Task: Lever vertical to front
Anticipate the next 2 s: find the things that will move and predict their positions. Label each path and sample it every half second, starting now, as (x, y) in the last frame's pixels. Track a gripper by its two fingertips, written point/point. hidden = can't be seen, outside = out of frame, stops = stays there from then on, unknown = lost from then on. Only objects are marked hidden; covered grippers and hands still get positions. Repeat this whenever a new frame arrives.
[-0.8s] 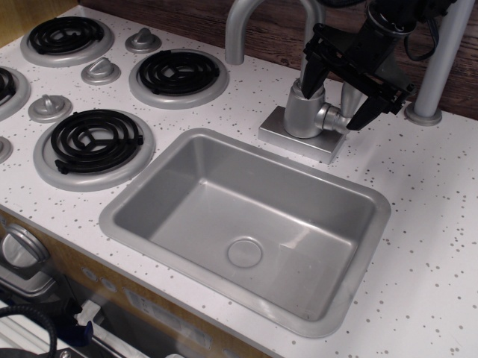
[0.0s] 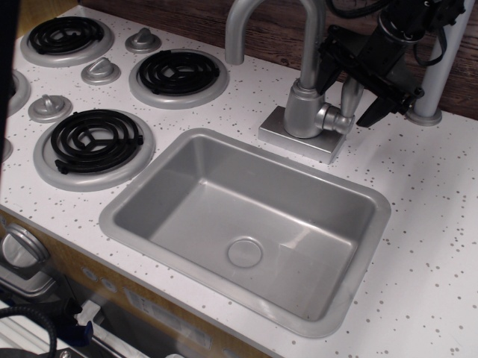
silver faucet lever: (349, 103) (347, 105) (345, 107) (339, 118) (334, 130)
black robot gripper: (320, 92)/(359, 125) (325, 94)/(355, 119) (329, 95)/(351, 113) (310, 116)/(341, 137) (292, 136)/(330, 162)

